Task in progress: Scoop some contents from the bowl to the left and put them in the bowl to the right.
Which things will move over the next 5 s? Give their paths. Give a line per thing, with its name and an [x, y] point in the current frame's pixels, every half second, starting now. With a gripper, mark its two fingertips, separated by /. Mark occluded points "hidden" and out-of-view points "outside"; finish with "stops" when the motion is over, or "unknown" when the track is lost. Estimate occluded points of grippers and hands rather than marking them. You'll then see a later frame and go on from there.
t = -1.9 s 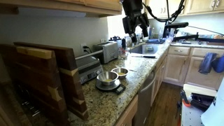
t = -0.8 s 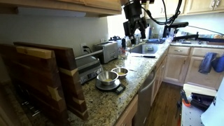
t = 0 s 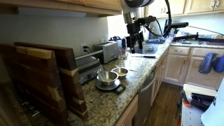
gripper: [141, 49]/[134, 53] [141, 48]/[134, 53] [139, 51]/[134, 55] [136, 54]/[132, 58] [135, 55]/[131, 59] [133, 60]/[129, 64] [130, 63]/[126, 67] [128, 66]/[125, 70] [126, 67]/[124, 70] [125, 68]/[124, 69] [126, 67]/[126, 68]

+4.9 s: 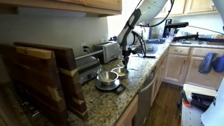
metal spoon: [126, 68] [128, 68] [127, 63] [127, 59] [130, 58] [132, 61] [131, 61] [131, 60] [130, 59] [129, 63] [128, 64]
gripper: [126, 67]/[126, 68] [127, 67]/[127, 67] [126, 63]/[126, 64] [127, 59]/[127, 59] [131, 59]/[131, 59] [132, 62]/[132, 62] [130, 62]/[130, 62] [131, 61]/[131, 61] [129, 61]/[129, 61] [129, 63]/[130, 63] [127, 64]/[128, 65]

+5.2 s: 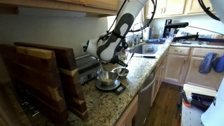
metal spoon: [127, 64] [125, 66] [124, 68] [124, 69] [124, 69] [123, 69] [123, 69] [124, 67] [123, 64] [121, 61] [116, 62]
gripper: [126, 65]/[127, 66] [124, 67]/[125, 67] [122, 69]/[123, 69] [124, 70]/[124, 70] [123, 70]/[124, 70] [123, 70]/[123, 70] [123, 70]/[123, 70] [124, 68]/[124, 68] [123, 64]/[124, 64] [121, 61]/[121, 61] [116, 63]/[117, 63]

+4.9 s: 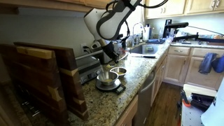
metal spoon: [117, 62] [114, 65] [114, 66] [113, 67] [113, 68] [115, 69] [116, 69] [116, 69] [116, 69] [116, 68] [118, 63]
gripper: [116, 62]/[117, 63] [115, 65]/[116, 65] [113, 66]/[114, 66] [112, 66]/[113, 67] [111, 66]/[112, 66] [114, 65]/[114, 66] [114, 62]/[114, 63] [113, 60]/[114, 60] [113, 58]/[114, 59] [113, 65]/[113, 65] [116, 61]/[117, 62]

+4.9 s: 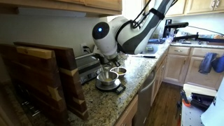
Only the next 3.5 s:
metal spoon: [117, 65] [120, 58] [125, 57] [127, 59] [129, 61] [128, 65] [129, 67] [129, 67]
gripper: [115, 63]/[115, 63] [120, 58]/[120, 59] [125, 56]/[125, 56] [129, 57]/[129, 57] [128, 61]/[127, 62] [128, 64]/[128, 64] [128, 66]/[128, 67] [128, 62]/[126, 65]

